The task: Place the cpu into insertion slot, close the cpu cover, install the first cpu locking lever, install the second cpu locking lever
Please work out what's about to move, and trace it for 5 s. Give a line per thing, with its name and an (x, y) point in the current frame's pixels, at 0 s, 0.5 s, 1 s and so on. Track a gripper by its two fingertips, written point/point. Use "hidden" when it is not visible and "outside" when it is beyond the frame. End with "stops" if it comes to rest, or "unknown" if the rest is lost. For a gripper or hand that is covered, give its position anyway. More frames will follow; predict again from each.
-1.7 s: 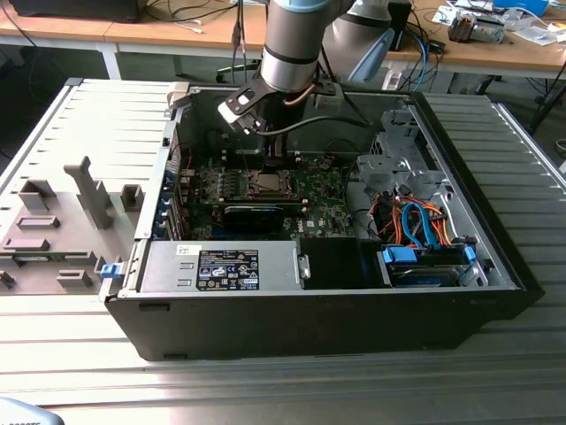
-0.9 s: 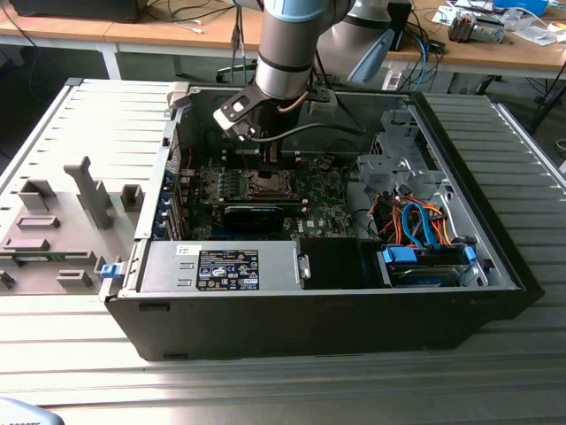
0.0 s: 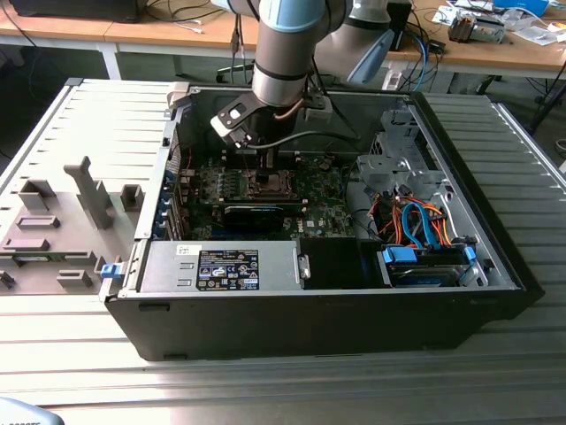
gripper: (262, 183)/(262, 183) (260, 185)/(260, 185) (260, 186)/(260, 185) (263, 185)/(263, 185) (268, 183)/(268, 183) (273, 182)/(273, 182) (278, 181)/(278, 181) (279, 177)/(279, 177) (279, 174)/(279, 174) (280, 172)/(280, 172) (280, 169)/(280, 169)

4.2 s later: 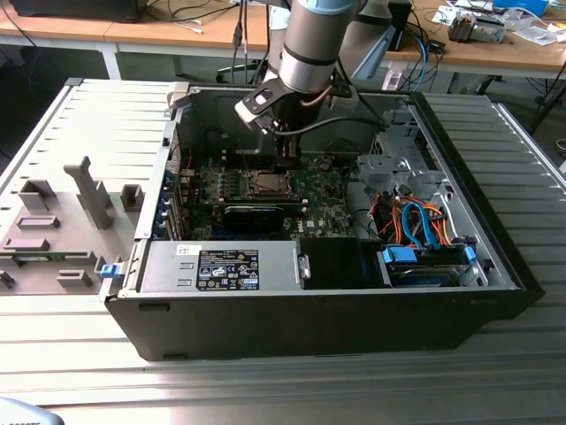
gripper: (280, 174)/(280, 174) (280, 170)/(280, 170) (280, 169)/(280, 169) (285, 170)/(285, 170) (291, 170)/(291, 170) stops

